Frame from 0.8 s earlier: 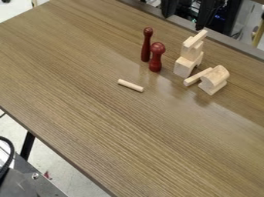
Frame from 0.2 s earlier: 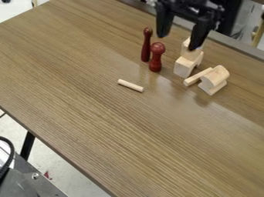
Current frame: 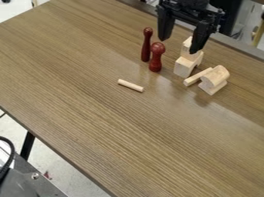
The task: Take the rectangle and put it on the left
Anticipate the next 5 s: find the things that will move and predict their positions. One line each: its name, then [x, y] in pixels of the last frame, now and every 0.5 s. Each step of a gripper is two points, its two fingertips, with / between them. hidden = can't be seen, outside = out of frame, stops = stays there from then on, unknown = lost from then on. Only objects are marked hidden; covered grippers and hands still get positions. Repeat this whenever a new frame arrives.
half-round wooden block: [215, 76] [215, 76] [215, 76] [215, 76] [214, 76] [210, 79] [212, 66] hidden hidden hidden [104, 78]
flat rectangular wooden block: [213, 85] [213, 85] [213, 85] [213, 85] [212, 84] [208, 88] [211, 76] [191, 31] [156, 14] [135, 44] [113, 73]
square wooden stick: [198, 76] [198, 76] [198, 76] [198, 76] [201, 76] [200, 79] [199, 82] stops
chunky wooden block: [192, 49] [192, 49] [192, 49] [192, 49] [195, 46] stops
black robot gripper: [162, 41]/[192, 54] [187, 50]/[218, 62] [196, 55]/[225, 66] [195, 64]/[223, 76] [197, 73]/[221, 84] [196, 80]/[217, 90] [200, 67]/[222, 76] outside outside outside [92, 83]/[116, 85]

